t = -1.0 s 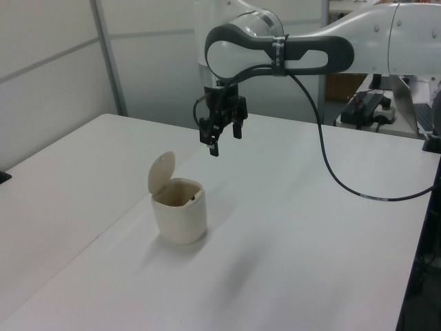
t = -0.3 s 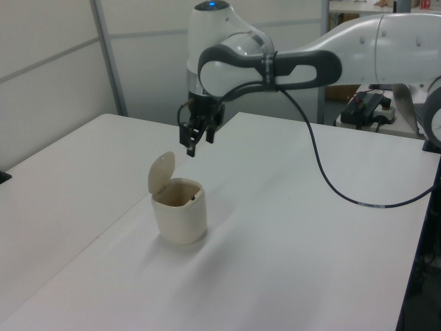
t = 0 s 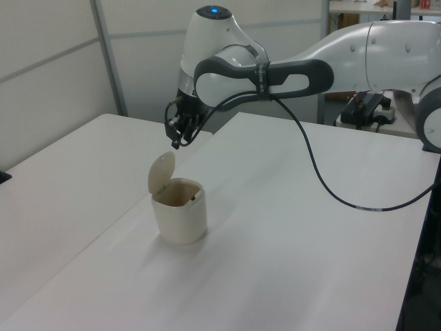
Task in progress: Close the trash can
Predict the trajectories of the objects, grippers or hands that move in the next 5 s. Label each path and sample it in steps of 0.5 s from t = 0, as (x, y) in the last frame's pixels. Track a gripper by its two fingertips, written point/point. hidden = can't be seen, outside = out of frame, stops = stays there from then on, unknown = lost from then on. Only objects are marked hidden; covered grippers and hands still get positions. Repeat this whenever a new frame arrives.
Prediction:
cream trash can lid: (161, 173) (161, 173) (163, 174) (175, 189) stops
gripper: (189, 140)/(176, 148) (159, 148)/(158, 148) (156, 165)/(155, 165) (178, 185)/(177, 185) (182, 192)/(181, 192) (177, 180)/(173, 183) (207, 163)/(191, 175) (229, 154)/(210, 172) (233, 148)/(214, 166) stops

